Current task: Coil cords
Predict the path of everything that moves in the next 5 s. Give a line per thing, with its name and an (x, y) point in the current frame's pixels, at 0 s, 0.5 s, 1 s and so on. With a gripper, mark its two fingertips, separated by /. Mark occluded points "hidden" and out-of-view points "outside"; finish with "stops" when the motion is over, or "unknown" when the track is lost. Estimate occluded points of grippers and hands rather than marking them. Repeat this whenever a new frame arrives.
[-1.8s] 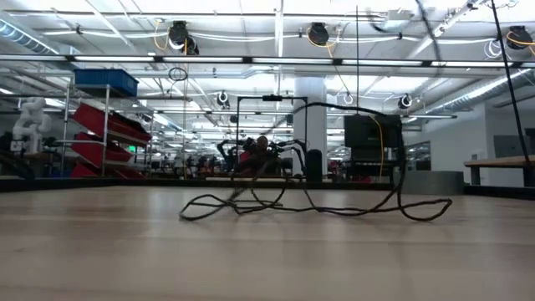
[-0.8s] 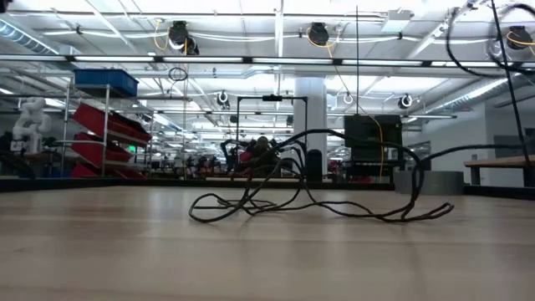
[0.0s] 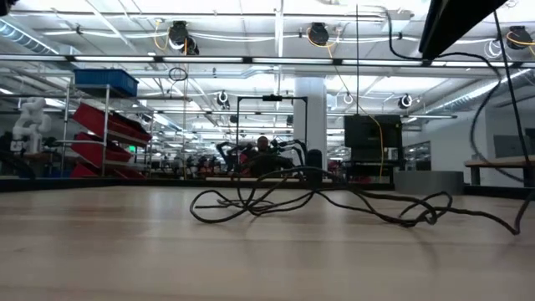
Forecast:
black cord: (369, 176) (339, 181) (328, 168) (324, 166) stops
robot's right gripper: (420, 63)/(418, 58) (391, 37)/(385, 36) outside outside outside outside outside outside outside outside outside

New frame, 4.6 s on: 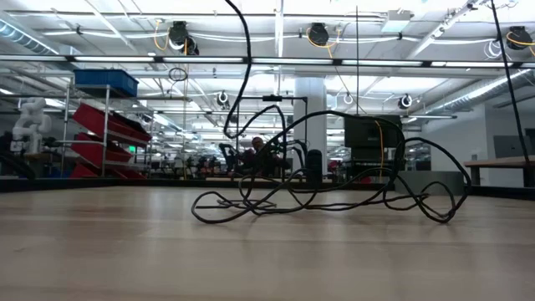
black cord: (322, 163) (324, 163) (326, 162) (328, 162) (340, 160) (353, 157) (354, 157) (362, 160) stops

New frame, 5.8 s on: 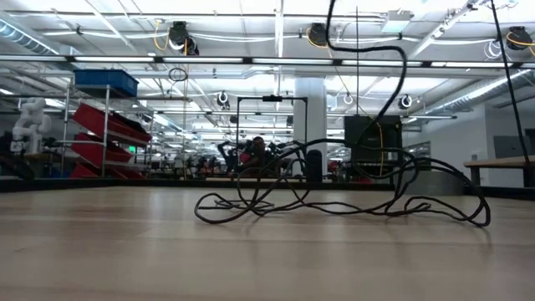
black cord: (359, 159) (361, 159) (361, 159) (360, 159) (361, 159) (360, 159) (360, 159) (360, 159) (361, 159) (360, 157) (349, 158)

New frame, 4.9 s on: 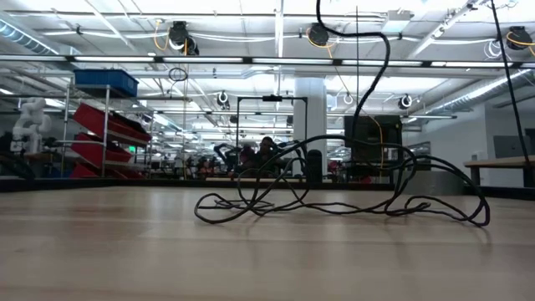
black cord: (354, 157) (326, 163) (298, 169) (269, 177) (240, 186) (219, 174) (219, 169) (218, 168) (218, 167) (221, 166) (225, 172)

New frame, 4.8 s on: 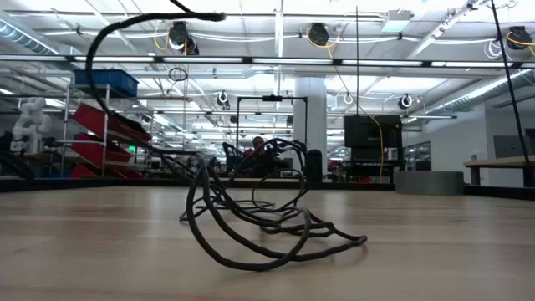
black cord: (227, 166) (234, 176) (249, 175) (233, 170) (189, 171) (169, 184) (164, 185) (164, 185) (162, 191) (155, 176) (126, 175)

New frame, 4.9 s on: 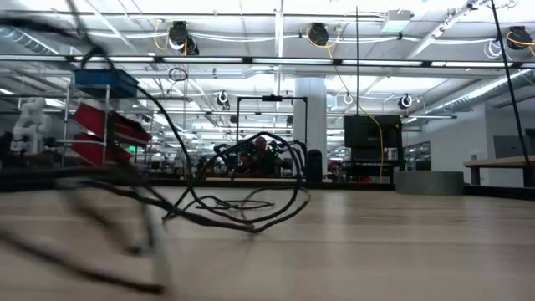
black cord: (127, 176) (121, 172) (121, 171) (100, 173) (109, 189) (117, 206) (124, 195) (131, 184) (156, 178) (258, 190) (345, 191)

